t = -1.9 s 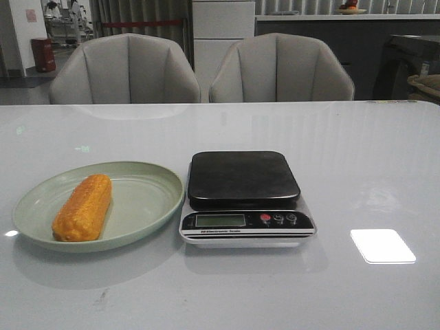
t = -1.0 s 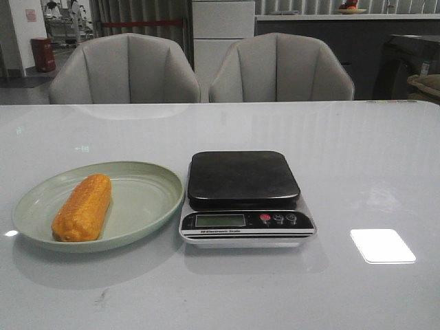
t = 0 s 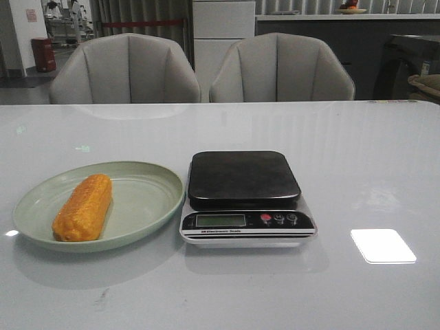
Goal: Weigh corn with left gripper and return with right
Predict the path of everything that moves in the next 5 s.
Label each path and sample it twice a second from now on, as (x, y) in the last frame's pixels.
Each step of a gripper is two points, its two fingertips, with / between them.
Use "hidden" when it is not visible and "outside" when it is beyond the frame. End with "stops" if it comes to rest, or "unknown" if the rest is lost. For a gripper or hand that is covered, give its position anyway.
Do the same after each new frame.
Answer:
orange corn cob: (83, 208) (83, 208) (83, 208) (83, 208) (83, 208) (83, 208) (124, 163) (201, 162) (237, 172) stops
robot's left gripper: outside outside outside outside (35, 167)/(84, 169) (68, 219)/(114, 220) (115, 183)/(138, 182) (223, 170)/(250, 167) (238, 176)/(273, 172) (189, 102)/(227, 95) (37, 52)/(75, 40)

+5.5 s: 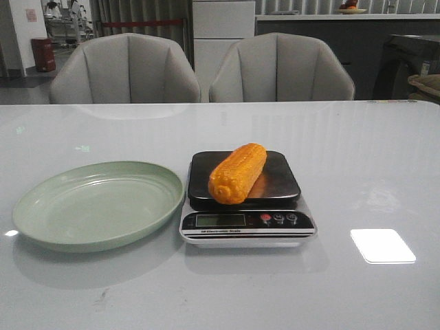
orange corn cob: (238, 173) (238, 173) (238, 173) (238, 173) (238, 173) (238, 173) (233, 169) (203, 143) (122, 176) (101, 202) (100, 207)
robot's right gripper: outside outside outside outside (339, 74)/(399, 83) (260, 113)/(316, 118) (213, 171)/(264, 180) (197, 171)/(233, 180) (78, 178)/(120, 189) (67, 197)/(123, 209) (114, 131)/(172, 135)

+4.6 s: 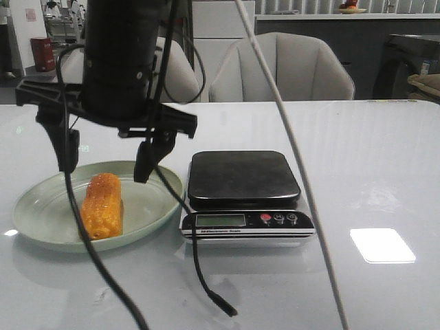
robot's right gripper: (73, 181)/(129, 191) (140, 116)/(194, 117) (265, 95)/(316, 95) (373, 56)/(434, 62) outside outside outside stops

